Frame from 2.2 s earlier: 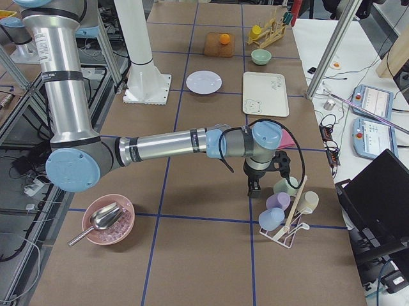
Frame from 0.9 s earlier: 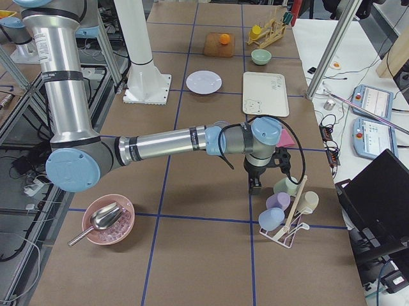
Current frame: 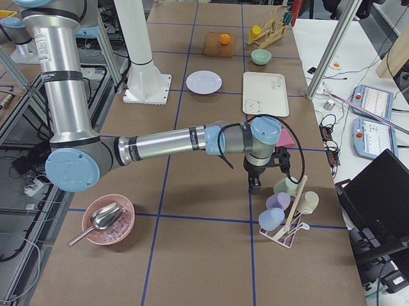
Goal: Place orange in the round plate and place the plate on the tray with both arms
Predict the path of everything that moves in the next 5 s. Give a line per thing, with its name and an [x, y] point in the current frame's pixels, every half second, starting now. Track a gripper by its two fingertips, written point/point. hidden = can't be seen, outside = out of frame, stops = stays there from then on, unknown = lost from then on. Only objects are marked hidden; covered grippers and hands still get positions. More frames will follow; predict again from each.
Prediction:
orange: [224, 39] [224, 39] [224, 39] [224, 39] [224, 39] [224, 39] [224, 39] [224, 39] [222, 47] [218, 57] [214, 66]
robot's left gripper: outside outside [235, 7]/[232, 11] [233, 21]/[230, 26] [230, 29]/[227, 35] [227, 33]/[224, 38] [226, 35]/[222, 40] [225, 37]/[222, 41] [225, 40]/[223, 43] [215, 59]/[213, 64] [209, 76]/[207, 81]

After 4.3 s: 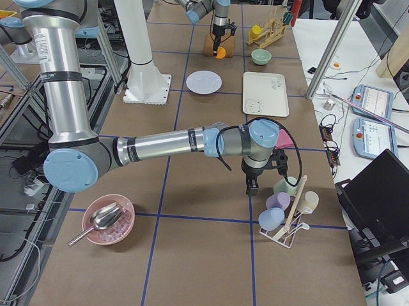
orange: [220, 53] [216, 63] [211, 72] [208, 81] stops
robot's left gripper: [218, 51]/[217, 55] [211, 72]/[209, 78] [207, 78]/[204, 84] [206, 77]/[204, 83] [210, 64]/[206, 71] [217, 52]/[215, 58] [229, 42]/[226, 49] [235, 35]/[231, 42] [237, 30]/[233, 37] [247, 17]/[241, 23] [249, 12]/[243, 18]
robot's right gripper: [246, 171]/[249, 193] [246, 170]/[249, 191] [246, 170]/[249, 191] [246, 170]/[249, 190] [247, 163]/[251, 183] [241, 138]/[242, 156] [228, 111]/[226, 128] [217, 93]/[214, 109] [200, 82]/[197, 96] [192, 82]/[189, 96] [195, 80]/[192, 93]

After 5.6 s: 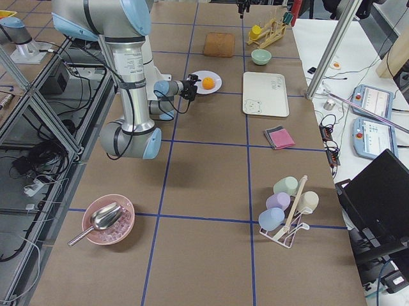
orange: [208, 83] [209, 83] [209, 83] [210, 81] [212, 81] [227, 82] [248, 84] [266, 86] [266, 88] stops
round white plate: [204, 82] [204, 82] [205, 82] [205, 81] [206, 80] [223, 80] [243, 82] [261, 84] [262, 86] stops
robot's left gripper: [249, 11]/[244, 17] [250, 10]/[244, 16] [250, 9]/[244, 15] [251, 8]/[245, 14] [251, 7]/[245, 13] [252, 4]/[246, 10] outside/[246, 5] stops
robot's right gripper: [200, 81]/[197, 93] [203, 84]/[199, 95] [203, 85]/[200, 93] [202, 89]/[201, 91] [203, 88]/[203, 88] [218, 82]/[217, 83] [239, 83]/[238, 84] [253, 90]/[253, 90] [254, 93]/[254, 94] [255, 89]/[251, 95] [245, 84]/[238, 96]

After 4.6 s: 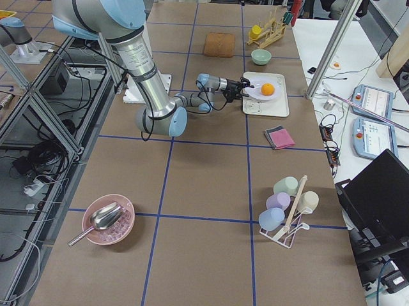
robot's left gripper: outside/[245, 4] outside/[245, 4] outside/[245, 4] outside/[244, 4] outside/[243, 4] outside/[241, 4] outside outside/[236, 1] stops
robot's right gripper: [254, 88]/[249, 96] [244, 83]/[237, 96] [242, 85]/[239, 100] [250, 110]/[253, 126] [246, 151]/[254, 167] [239, 181]/[251, 198] [234, 189]/[247, 208] [232, 181]/[244, 201] [231, 181]/[242, 201] stops

